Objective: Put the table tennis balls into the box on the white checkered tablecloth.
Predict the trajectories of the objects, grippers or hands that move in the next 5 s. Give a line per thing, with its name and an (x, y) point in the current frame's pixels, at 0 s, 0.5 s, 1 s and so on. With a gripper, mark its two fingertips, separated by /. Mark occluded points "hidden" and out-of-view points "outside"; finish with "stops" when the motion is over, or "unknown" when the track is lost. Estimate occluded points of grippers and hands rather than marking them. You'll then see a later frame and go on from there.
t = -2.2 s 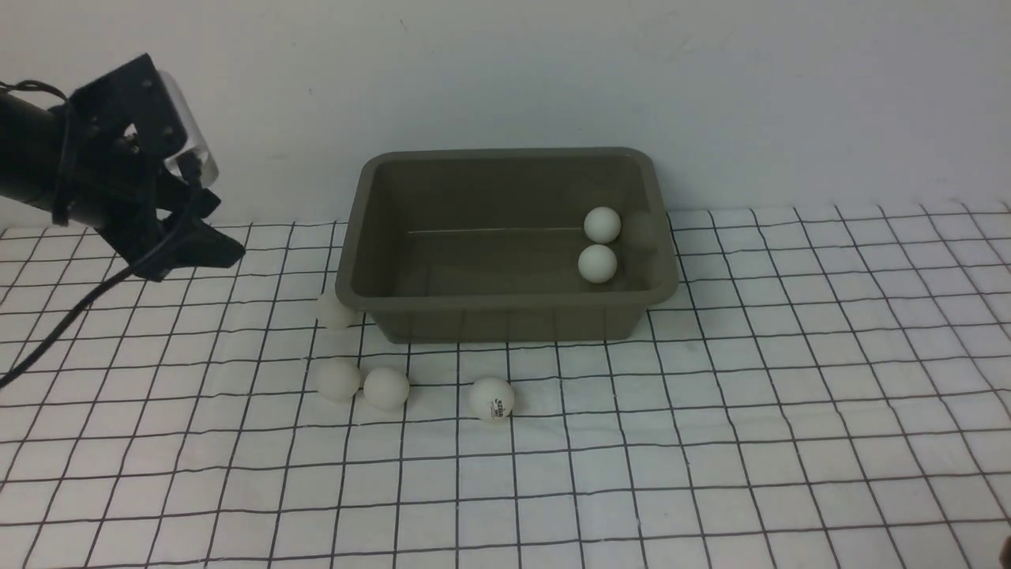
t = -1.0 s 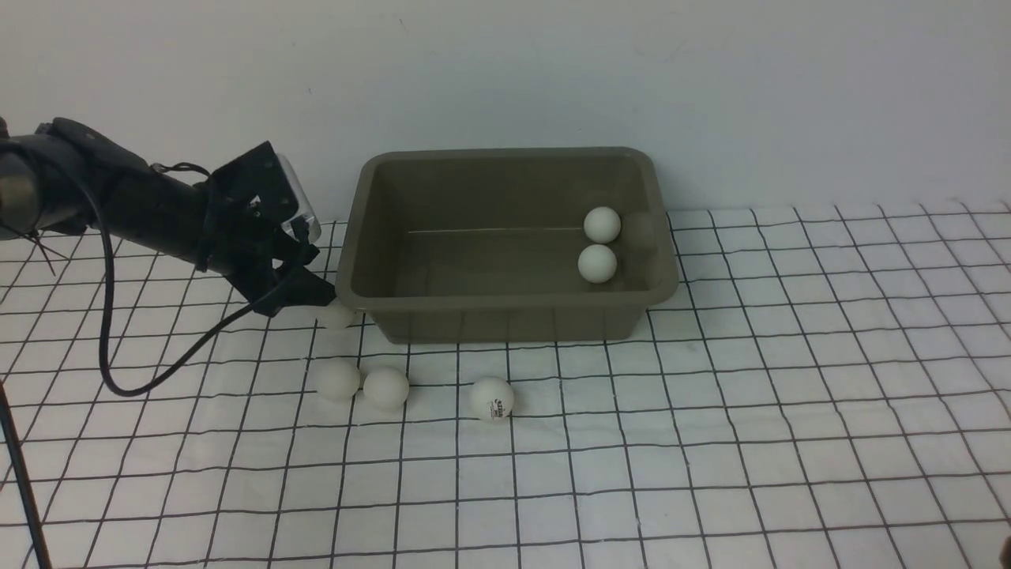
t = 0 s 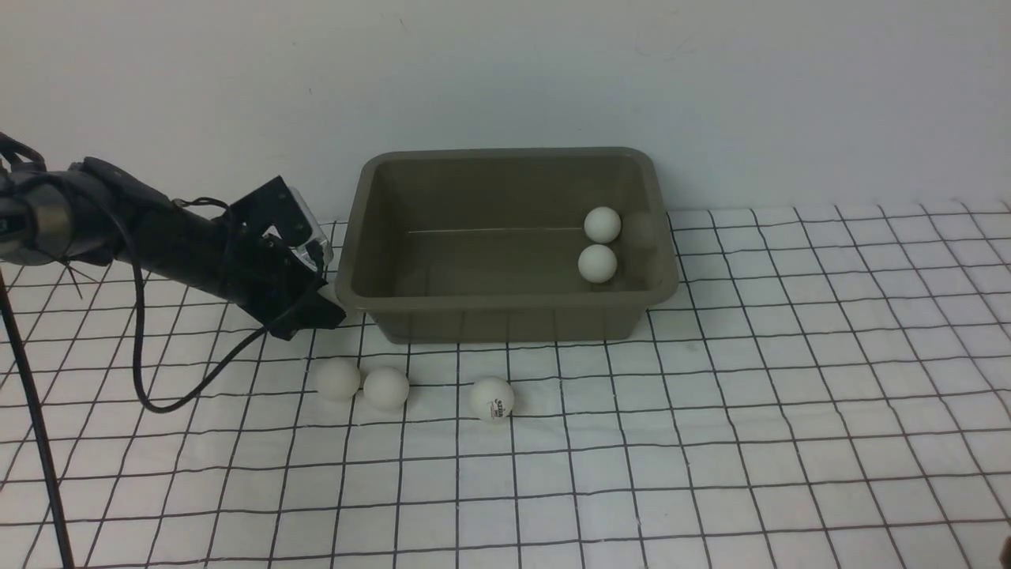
white table tennis ball: (335, 310) (365, 294) (407, 273) (459, 254) (518, 239) (537, 233) stops
white table tennis ball: (338, 379) (338, 379) (338, 379) (338, 379) (338, 379) (338, 379) (330, 370) (311, 346) (267, 296) (385, 204) (411, 297)
robot's left gripper: (327, 299)/(340, 324) (256, 199)/(274, 221) (399, 220)/(410, 246) (289, 156)/(313, 198) (244, 223)/(267, 255) (295, 313)/(314, 348) (317, 369)/(338, 400) (330, 367)/(347, 387) (257, 285)/(276, 309) (368, 201)/(390, 225) (364, 197)/(393, 233)

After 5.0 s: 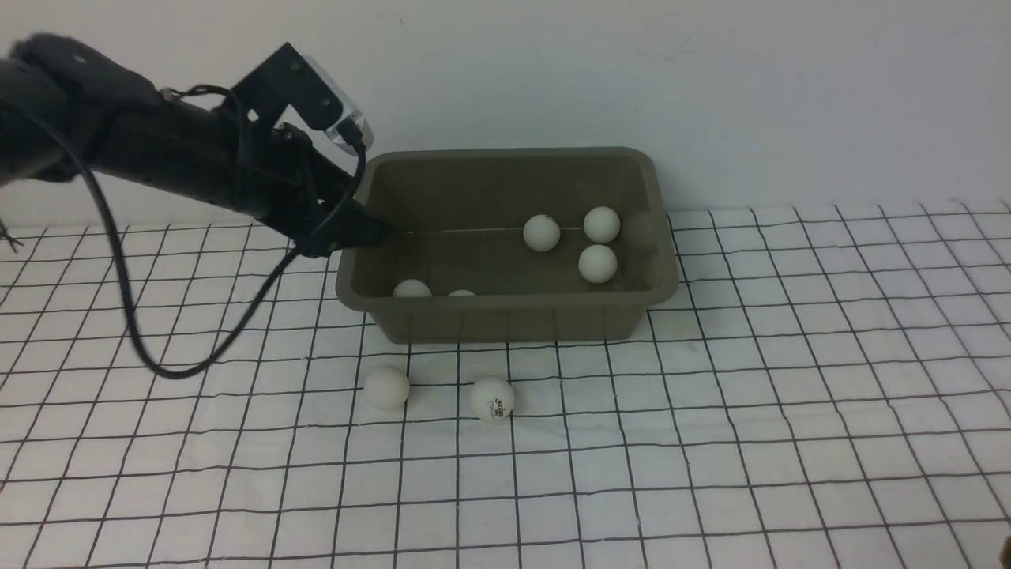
white table tennis ball: (411, 297) (409, 284) (415, 276) (418, 276) (420, 279) (419, 283) hidden (408, 281) (410, 281) stops
white table tennis ball: (385, 389) (385, 389) (385, 389) (385, 389) hidden hidden (436, 280) (443, 268) (459, 256) (482, 246) (504, 236)
robot's left gripper: (364, 197)/(393, 233) (311, 295)/(330, 315) (364, 339)/(392, 360) (373, 345)/(404, 360) (376, 377)/(405, 390) (392, 371)/(409, 400) (427, 197)/(454, 216) (452, 236)/(489, 258) (515, 417)/(548, 445) (485, 380)/(521, 405) (490, 384)/(515, 404)

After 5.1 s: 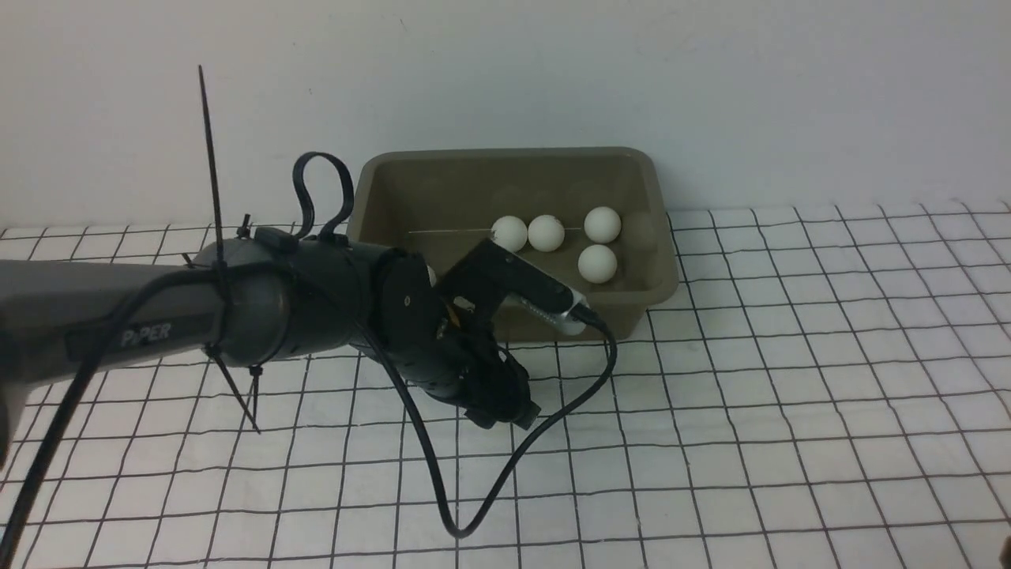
white table tennis ball with logo: hidden hidden (522, 289) (436, 196) (464, 234) (474, 234) stops
robot's left gripper: (485, 389)/(510, 410) (532, 222)/(560, 251) (444, 202)/(471, 225) (533, 99)/(582, 119) (542, 107)/(576, 130) outside outside/(29, 301) (6, 541)/(58, 546) outside outside outside

